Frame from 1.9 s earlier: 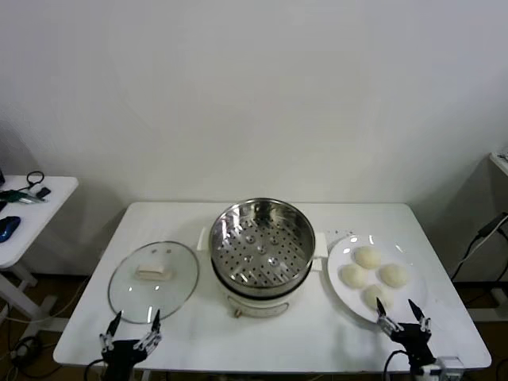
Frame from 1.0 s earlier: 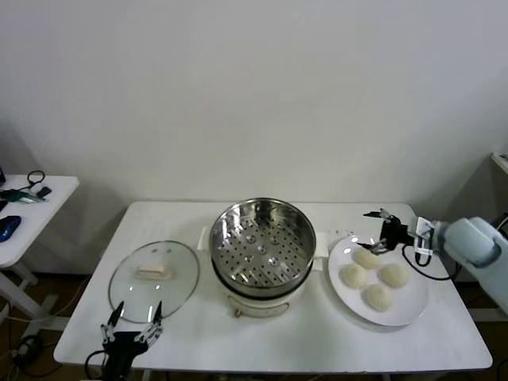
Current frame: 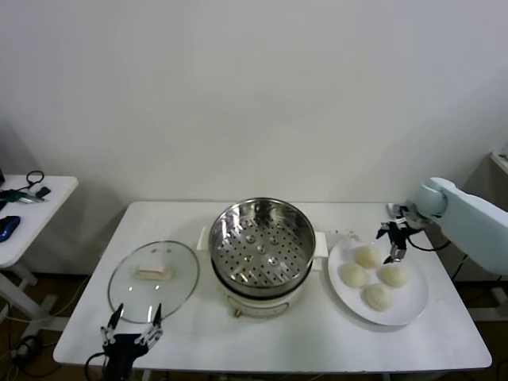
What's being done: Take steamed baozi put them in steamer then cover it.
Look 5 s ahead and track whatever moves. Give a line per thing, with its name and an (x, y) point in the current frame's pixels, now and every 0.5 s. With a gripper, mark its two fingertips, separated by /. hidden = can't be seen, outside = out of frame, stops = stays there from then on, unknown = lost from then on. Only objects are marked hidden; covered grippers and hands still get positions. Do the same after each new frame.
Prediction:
white steamed baozi: (367, 257) (366, 256) (361, 241) (322, 205) (280, 202) (265, 220) (261, 226) stops
robot's right gripper: (374, 252)/(380, 276) (366, 256)/(370, 276) (361, 244)/(366, 262) (303, 184)/(319, 202) (260, 214)/(283, 219) (254, 231)/(275, 232) (248, 220)/(277, 225) (322, 202)/(344, 226) (357, 252)/(367, 279) (356, 266)/(361, 293) (354, 273)/(357, 293)

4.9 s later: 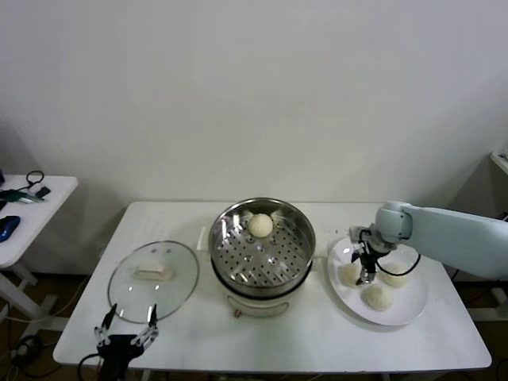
white steamed baozi: (353, 275) (353, 260) (318, 206) (249, 224) (233, 242) stops
white steamed baozi: (379, 297) (379, 297) (379, 297) (379, 297) (379, 297) (379, 297) (379, 297) (379, 297) (379, 297) (375, 286) (356, 259)
robot's right gripper: (354, 272)/(357, 293) (353, 251)/(358, 270) (301, 202)/(306, 224) (244, 224)/(248, 246) (232, 239)/(236, 260) (255, 225)/(263, 252) (363, 232)/(375, 261) (383, 283)/(392, 313) (381, 289)/(388, 318) (375, 293)/(379, 315) (353, 238)/(363, 258)

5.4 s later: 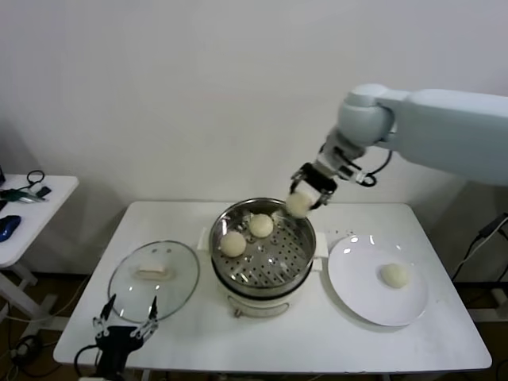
white steamed baozi: (298, 204) (268, 258) (262, 275) stops
white steamed baozi: (394, 275) (394, 275) (394, 275) (394, 275) (394, 275) (394, 275) (393, 275) (383, 255) (330, 231) (290, 227) (285, 242)
robot's right gripper: (281, 211)/(303, 226) (255, 267)/(280, 272) (246, 281)/(276, 284) (274, 230)/(305, 245) (375, 229)/(391, 257) (394, 263)/(403, 289) (394, 272)/(399, 295) (384, 258)/(388, 278) (318, 199)/(323, 222) (291, 229)/(296, 252) (285, 241)/(290, 263)

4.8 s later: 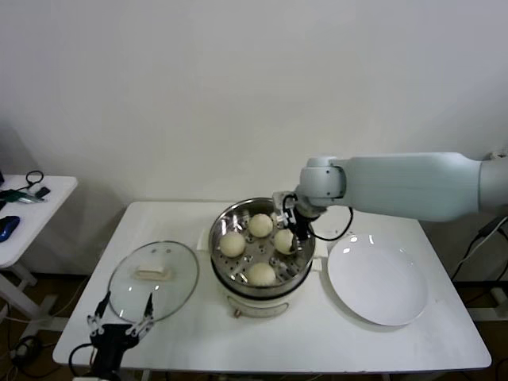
glass lid with white handle: (153, 282) (153, 282) (153, 282) (153, 282) (153, 282) (153, 282) (153, 282) (153, 282) (153, 282) (142, 277) (124, 244)
robot's left gripper: (114, 305)/(154, 306) (113, 306)/(153, 306) (115, 300)/(155, 301) (119, 289)/(157, 291) (110, 285)/(148, 288) (106, 281)/(134, 293) (137, 284)/(147, 299) (146, 269)/(152, 285) (148, 270)/(151, 279) (141, 272)/(142, 274) (105, 235)/(107, 237)
robot's right gripper: (287, 239)/(292, 261) (282, 228)/(287, 256) (288, 172)/(280, 200) (338, 154)/(315, 174) (381, 217)/(354, 224) (403, 280)/(375, 281) (412, 304)/(383, 302) (417, 312)/(387, 310) (417, 315)/(387, 312) (419, 313)/(388, 309) (427, 312)/(394, 308)

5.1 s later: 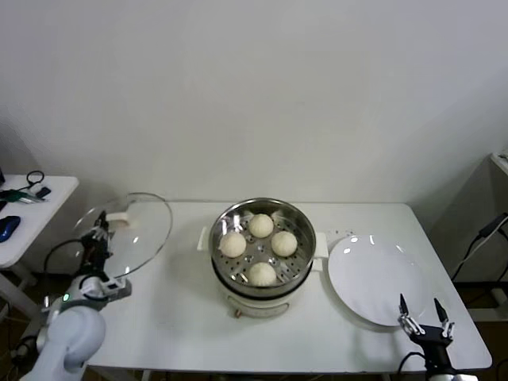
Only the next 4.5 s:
glass lid with white handle: (121, 236) (190, 231) (250, 232) (266, 239) (263, 242) stops
robot's left gripper: (105, 227)/(107, 229) (172, 215)/(173, 217) (242, 218)/(243, 220) (258, 223)/(259, 226) (258, 226)/(258, 229) (258, 228)/(258, 230) (259, 223)/(261, 234) (239, 220)/(252, 243) (161, 234)/(193, 250) (132, 271)/(165, 276)
robot's right gripper: (427, 312)/(394, 308) (426, 308)/(393, 304) (429, 309)/(396, 305) (431, 310)/(398, 306) (434, 311)/(401, 306) (435, 310)/(402, 305) (429, 311)/(396, 306) (421, 311)/(389, 307) (418, 305)/(385, 302) (409, 306)/(377, 305)

